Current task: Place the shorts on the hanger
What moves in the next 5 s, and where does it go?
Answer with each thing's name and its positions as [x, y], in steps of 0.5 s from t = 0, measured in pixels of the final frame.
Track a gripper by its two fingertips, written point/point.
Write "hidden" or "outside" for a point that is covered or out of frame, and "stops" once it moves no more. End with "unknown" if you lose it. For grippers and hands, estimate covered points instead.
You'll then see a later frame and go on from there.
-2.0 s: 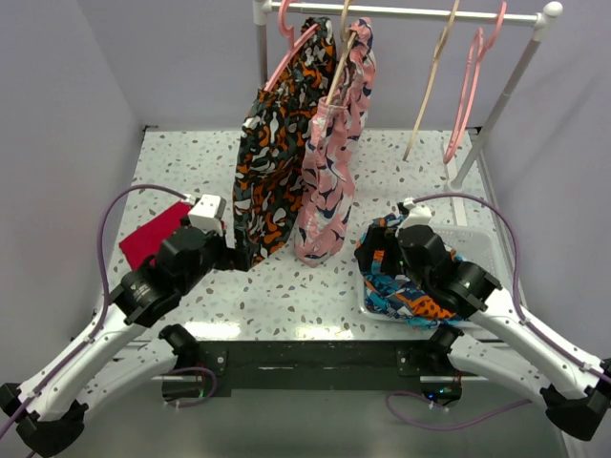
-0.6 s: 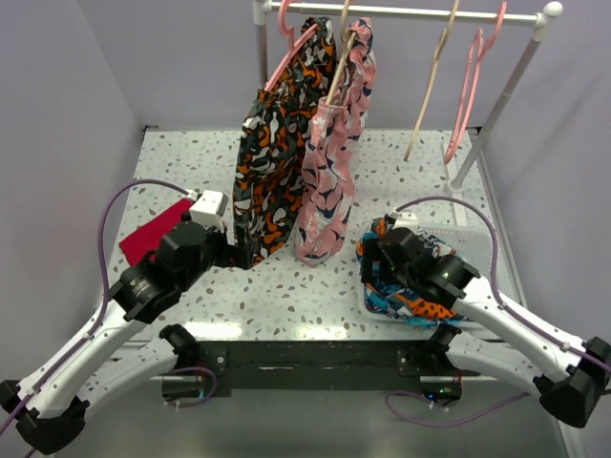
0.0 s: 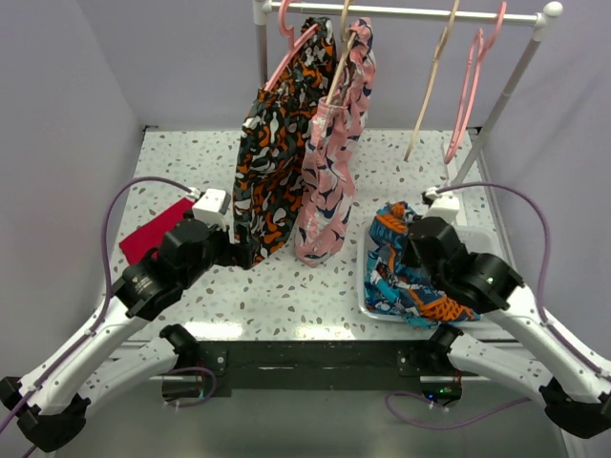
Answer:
blue and orange patterned shorts: [412, 269] [414, 243] [379, 245] [343, 248] [306, 273] [284, 309] [284, 307] [286, 305] [283, 302] [269, 291] [251, 277]
robot's left gripper: [223, 234]/[257, 242] [224, 232]/[258, 240] [232, 233]/[263, 244] [233, 232]/[257, 243] [242, 239]/[255, 252] [263, 256]/[276, 271] [309, 305]/[325, 323] [333, 298]/[353, 317] [337, 317]/[340, 320] [276, 281]/[276, 281] [206, 254]/[206, 254]
robot's right gripper: [404, 241]/[404, 241] [440, 207]/[440, 207] [387, 199]/[387, 199] [346, 205]/[346, 205] [290, 234]/[291, 234] [320, 217]/[348, 212] [361, 233]/[390, 230] [366, 236]/[395, 233] [368, 239]/[398, 236] [346, 240]/[377, 235] [302, 261]/[321, 253]

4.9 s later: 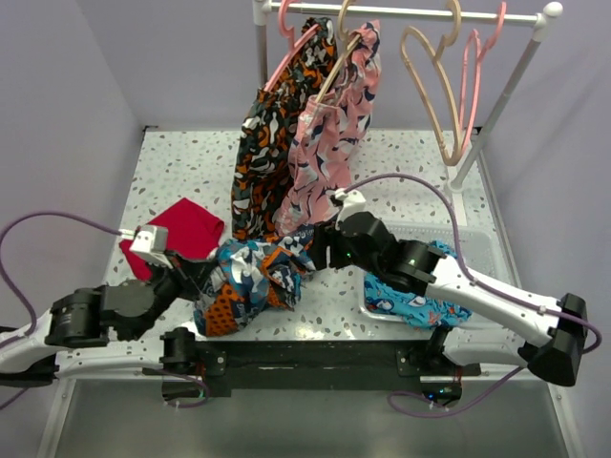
blue and orange patterned shorts: [252, 278] [248, 275] [248, 270] [274, 267] [302, 276] [302, 285] [302, 289] [302, 289] [302, 290] [304, 292] [294, 271]
robot's left gripper: [216, 260]/[216, 260] [204, 252]/[204, 252] [201, 248]/[201, 248] [236, 254]/[236, 254] [260, 282]/[277, 288] [253, 293]/[265, 291] [251, 274]/[272, 269] [256, 248]/[269, 243] [267, 271]/[278, 267] [272, 299]/[278, 297] [261, 259]/[261, 259]
robot's right gripper: [309, 252]/[330, 245] [285, 303]/[302, 289] [290, 276]/[295, 273] [340, 200]/[340, 200] [348, 199]/[348, 199] [338, 205]/[338, 205] [330, 210]/[330, 210] [331, 213]/[331, 213] stops

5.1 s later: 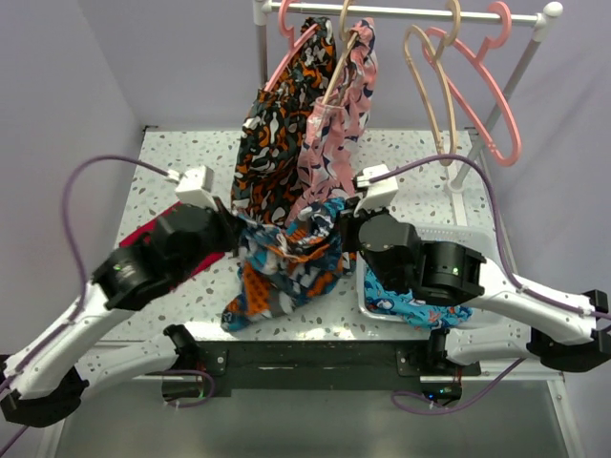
blue and orange patterned shorts: [289, 262] [289, 223] [289, 282] [288, 287] [289, 285] stops
beige hanger: [435, 88] [435, 88] [435, 88] [435, 88] [435, 88] [435, 88] [435, 88] [434, 80] [433, 81] [425, 124] [382, 219]
robot's left gripper: [244, 222]/[244, 222] [208, 168]/[208, 168] [241, 259]/[241, 259] [253, 262]/[253, 262] [258, 259]/[258, 259] [257, 253]/[257, 253] [257, 254]/[257, 254] [255, 255]/[255, 255] [255, 256]/[255, 256] [252, 253]/[252, 253] [248, 251]/[248, 251]
robot's right gripper: [338, 211]/[338, 211] [372, 174]/[372, 174] [345, 254]/[345, 254] [318, 239]/[337, 232] [370, 114]/[398, 111] [425, 101]/[454, 103] [425, 103]/[449, 104] [434, 107]/[434, 107] [436, 105]/[436, 105] [444, 151]/[444, 151] [411, 249]/[411, 249]

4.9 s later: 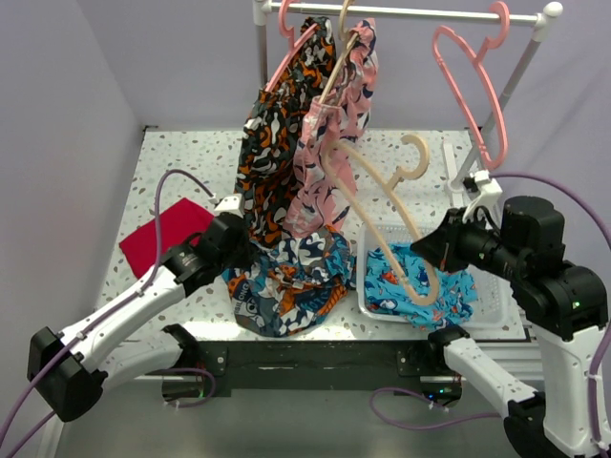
blue and orange patterned shorts: [288, 281] [286, 281] [286, 281] [285, 281] [282, 278] [276, 275] [275, 275] [275, 275] [275, 275] [270, 270] [257, 272]
beige hanger: [386, 212] [354, 269] [336, 273] [329, 272] [312, 272] [289, 266] [277, 263] [275, 262] [275, 262] [272, 252] [257, 243]
robot's left gripper: [249, 251]/[249, 251] [247, 248]/[247, 248] [247, 248]/[247, 248] [243, 248]/[243, 248] [246, 247]/[246, 247] [237, 239]/[241, 240] [236, 232]/[255, 245] [258, 222]/[276, 236] [267, 225]/[280, 233] [271, 220]/[275, 222] [249, 214]/[254, 215]
robot's right gripper: [414, 244]/[414, 244] [394, 289]/[394, 289] [378, 286]/[378, 286] [370, 284]/[370, 284] [354, 277]/[354, 277] [323, 276]/[323, 276] [313, 272]/[313, 272] [311, 273]/[311, 273] [312, 272]/[312, 272] [314, 269]/[320, 260] [298, 286]/[308, 267]

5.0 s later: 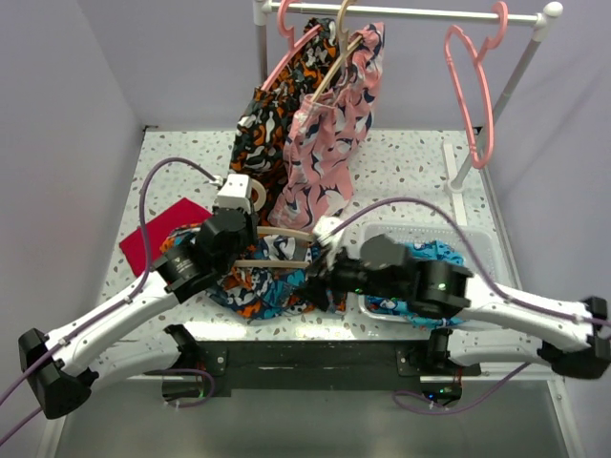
blue and orange patterned shorts: [256, 272] [258, 272] [256, 273] [246, 277] [235, 277] [234, 273] [233, 269] [236, 257] [253, 250] [256, 265] [258, 269]
beige hanger: [256, 242] [255, 242] [253, 244] [242, 241] [226, 239] [219, 239] [216, 237] [212, 220] [223, 209] [228, 220] [233, 223]
robot's left gripper: [249, 215]/[254, 215] [247, 215]/[252, 215] [245, 218]/[251, 218] [229, 212]/[234, 212] [210, 207]/[215, 206] [204, 205]/[210, 206] [202, 202]/[208, 203] [209, 188]/[215, 189] [228, 173]/[234, 175] [235, 185]/[241, 189] [244, 194]/[249, 197]
robot's right gripper: [294, 290]/[304, 271] [270, 323]/[283, 300] [275, 296]/[280, 290] [289, 277]/[289, 277] [304, 273]/[304, 273] [321, 263]/[321, 263] [332, 244]/[332, 244] [305, 207]/[305, 207] [299, 195]/[299, 195] [334, 259]/[357, 219] [297, 275]/[320, 236]

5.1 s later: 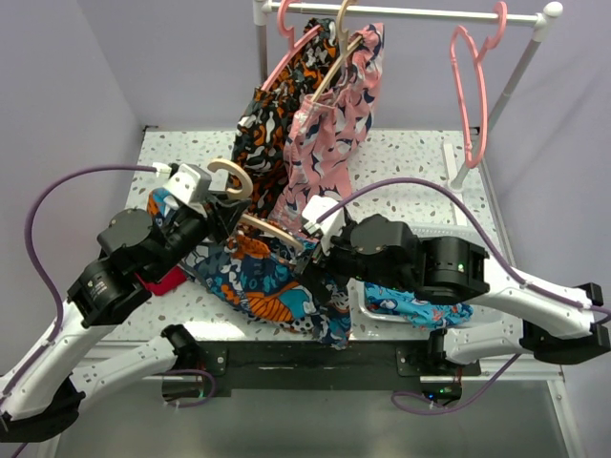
blue and orange patterned shorts: [258, 269] [263, 273] [265, 272] [270, 268] [291, 254] [343, 244] [380, 232] [397, 232] [402, 232] [393, 230] [384, 221]
beige hanger: [234, 223] [244, 229] [245, 228] [255, 225] [296, 210] [373, 199] [437, 193] [452, 192] [448, 178] [418, 150] [401, 132]
robot's left gripper: [245, 194]/[250, 197] [258, 201]/[263, 204] [259, 201]/[264, 204] [247, 191]/[272, 212] [189, 181]/[216, 195] [194, 176]/[228, 174] [234, 155]/[267, 156] [310, 159]/[335, 173] [356, 182]/[378, 199] [369, 196]/[392, 211] [343, 180]/[369, 193]
robot's right gripper: [296, 276]/[318, 238] [301, 275]/[316, 249] [307, 268]/[308, 266] [316, 267]/[317, 266] [348, 265]/[348, 263] [419, 264]/[419, 263] [472, 266]/[472, 265] [484, 269]/[485, 267] [475, 252]/[475, 251] [431, 229]/[432, 228] [385, 193]/[386, 193]

